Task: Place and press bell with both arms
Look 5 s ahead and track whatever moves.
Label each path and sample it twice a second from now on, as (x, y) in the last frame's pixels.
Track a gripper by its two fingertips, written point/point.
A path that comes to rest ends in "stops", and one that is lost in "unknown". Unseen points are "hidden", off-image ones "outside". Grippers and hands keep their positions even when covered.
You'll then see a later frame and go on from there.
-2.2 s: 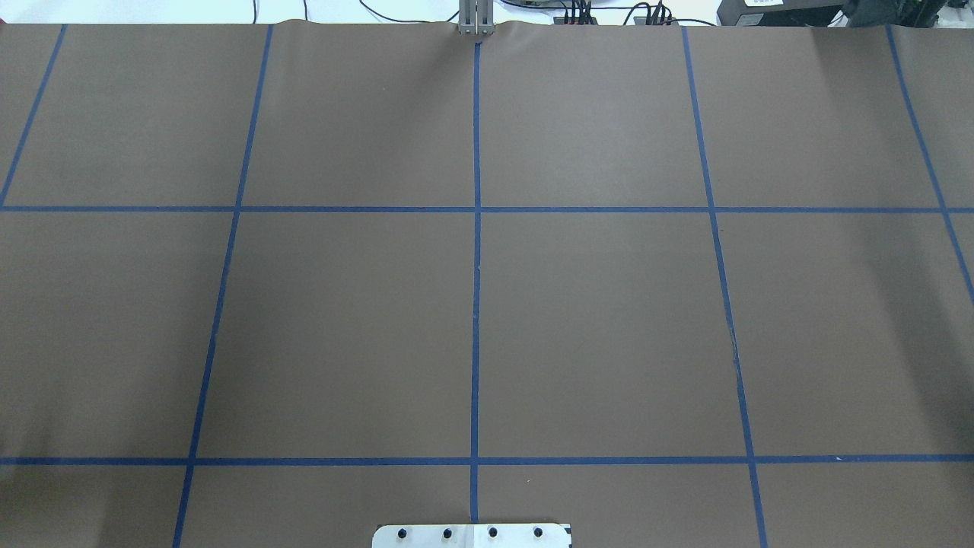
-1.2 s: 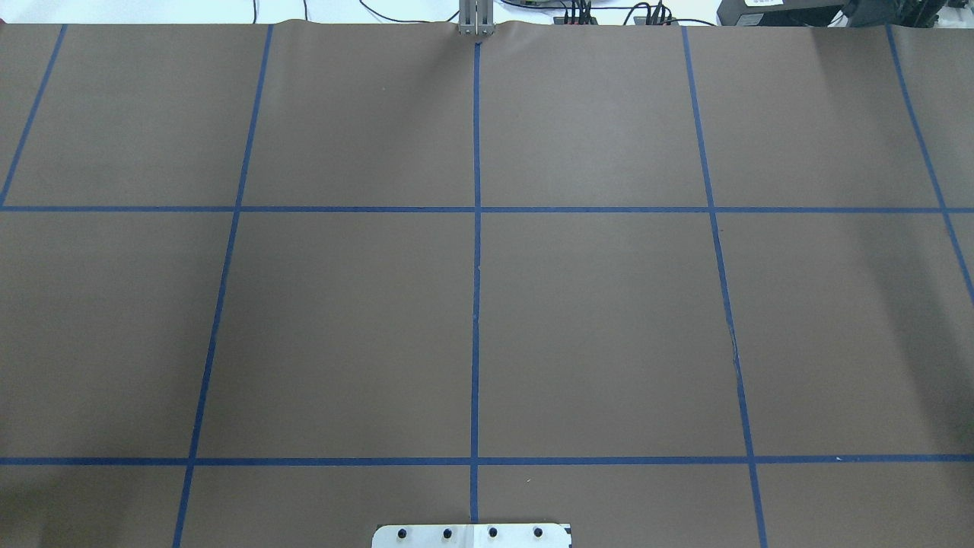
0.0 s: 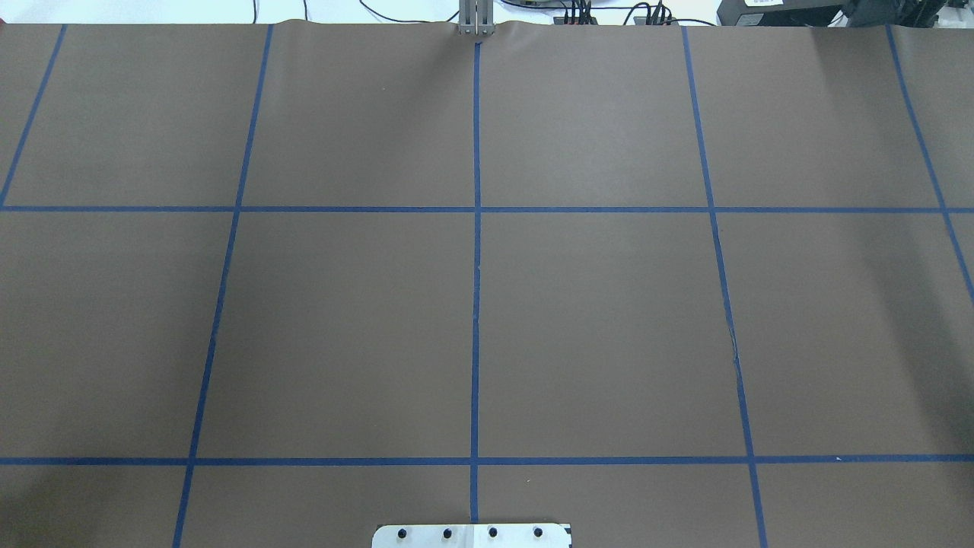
light blue bell: hidden hidden hidden hidden hidden hidden hidden hidden (391, 196) (436, 196) (474, 204)
robot's left gripper: outside outside outside outside outside outside (82, 350)/(133, 325) (219, 237)/(269, 229) (350, 202)/(391, 200) (417, 192)/(455, 193) (455, 200)/(492, 202)

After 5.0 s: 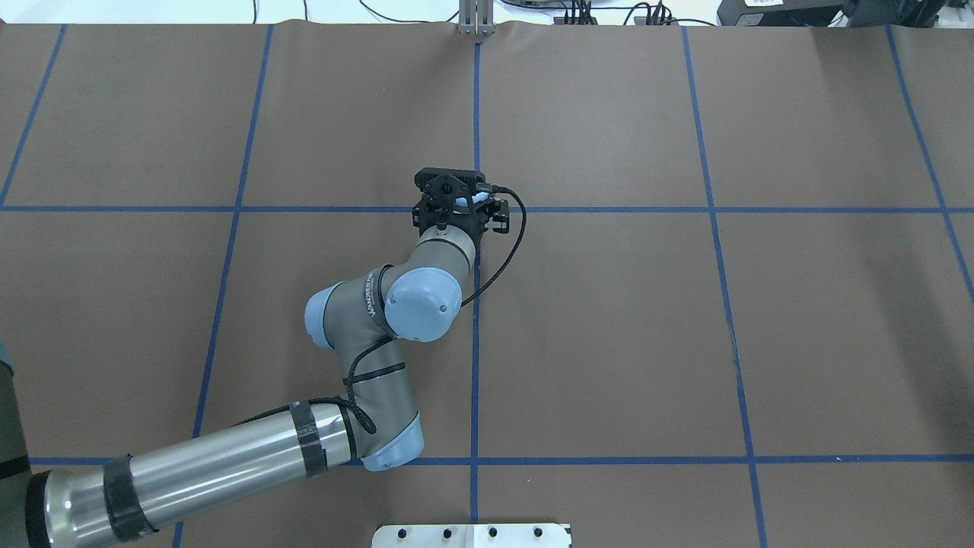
robot's left gripper: (457, 200)/(493, 202) (456, 199)/(492, 201) (464, 202)/(499, 204) (465, 207)/(505, 210) (472, 193)/(525, 197) (440, 131)/(495, 138) (342, 101)/(395, 115) (178, 101)/(228, 123) outside/(33, 146) outside outside
robot's right gripper: outside outside outside outside outside outside outside (843, 116)/(903, 123) (685, 134)/(746, 145) (576, 160)/(608, 169) (516, 187)/(516, 187)

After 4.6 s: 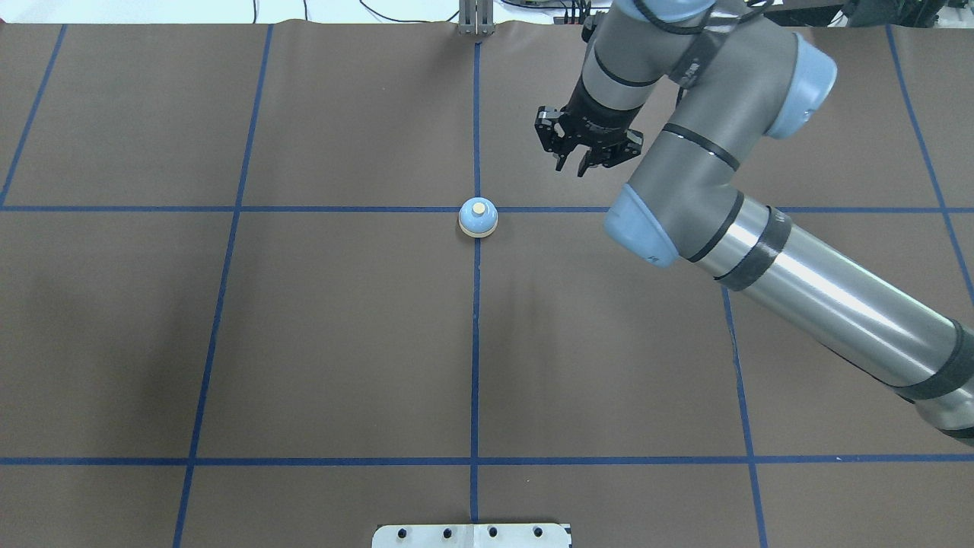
robot's right gripper: (558, 167)/(579, 173) (503, 191)/(503, 191) (481, 197)/(481, 197) (475, 195)/(475, 195) (477, 200)/(477, 200) (481, 205)/(481, 205) (482, 208)/(482, 208) (473, 190)/(474, 190) (534, 170)/(578, 178) (719, 170)/(784, 170) (892, 193)/(953, 185)

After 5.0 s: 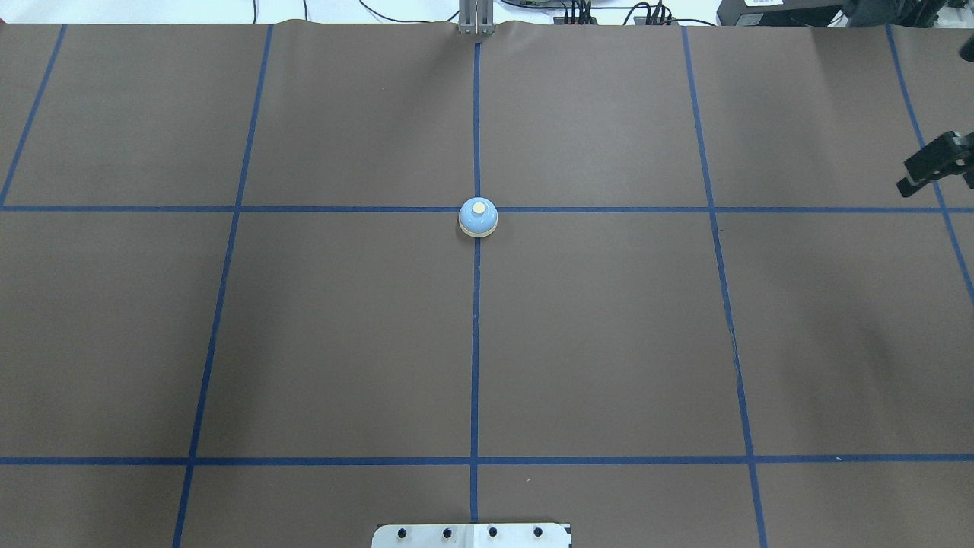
robot's right gripper: (902, 195)/(964, 188) outside outside outside outside outside outside outside stops

